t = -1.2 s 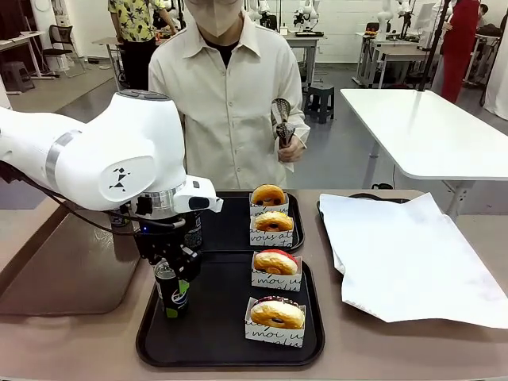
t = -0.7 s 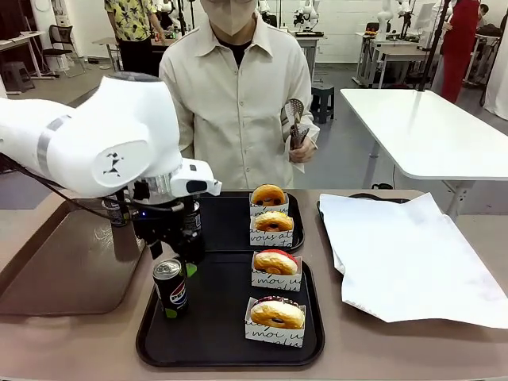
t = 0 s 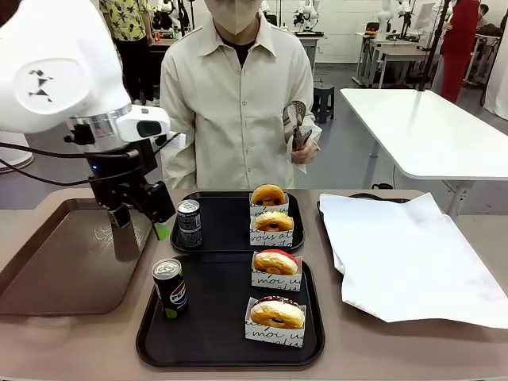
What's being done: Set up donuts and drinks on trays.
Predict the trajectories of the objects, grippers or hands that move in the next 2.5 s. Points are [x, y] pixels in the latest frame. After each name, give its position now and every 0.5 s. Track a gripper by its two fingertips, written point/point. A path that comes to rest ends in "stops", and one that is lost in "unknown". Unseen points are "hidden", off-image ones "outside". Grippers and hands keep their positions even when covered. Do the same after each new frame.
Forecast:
robot's left gripper: [162, 237]/[126, 226] [161, 239]/[125, 227] [126, 201]/[90, 208] [44, 171]/[23, 205] outside outside

